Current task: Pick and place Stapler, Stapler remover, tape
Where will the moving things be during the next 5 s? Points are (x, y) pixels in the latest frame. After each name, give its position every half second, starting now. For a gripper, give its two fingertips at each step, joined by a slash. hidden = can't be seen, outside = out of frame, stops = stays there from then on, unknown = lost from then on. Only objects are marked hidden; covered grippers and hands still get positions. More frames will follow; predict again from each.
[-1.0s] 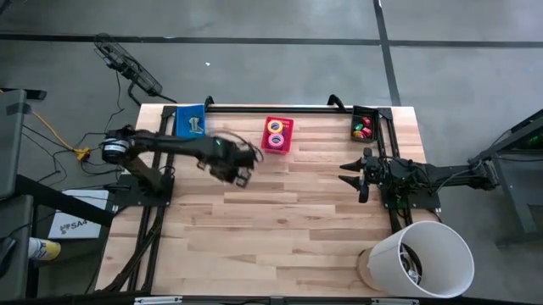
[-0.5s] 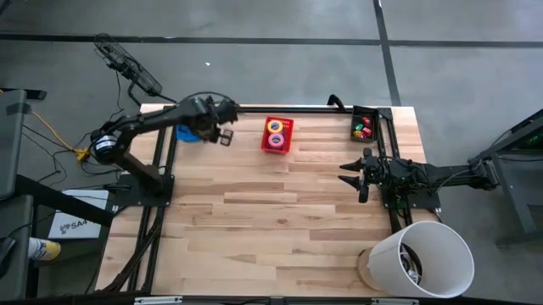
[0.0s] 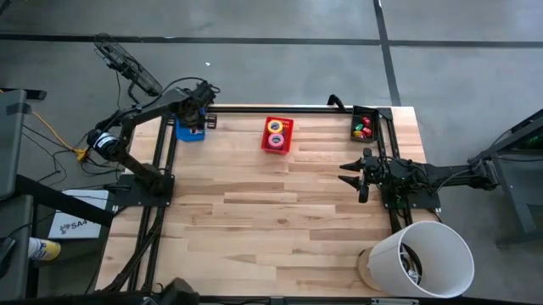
robot's left gripper: (192, 125)/(197, 126) (191, 125)/(196, 125) (190, 126)/(200, 126) (196, 116)/(209, 117) (229, 106)/(239, 111) (247, 124)/(255, 134) (237, 135)/(242, 147) (212, 155)/(212, 168) (208, 166)/(206, 178) (208, 170)/(205, 185) (210, 167)/(207, 182)

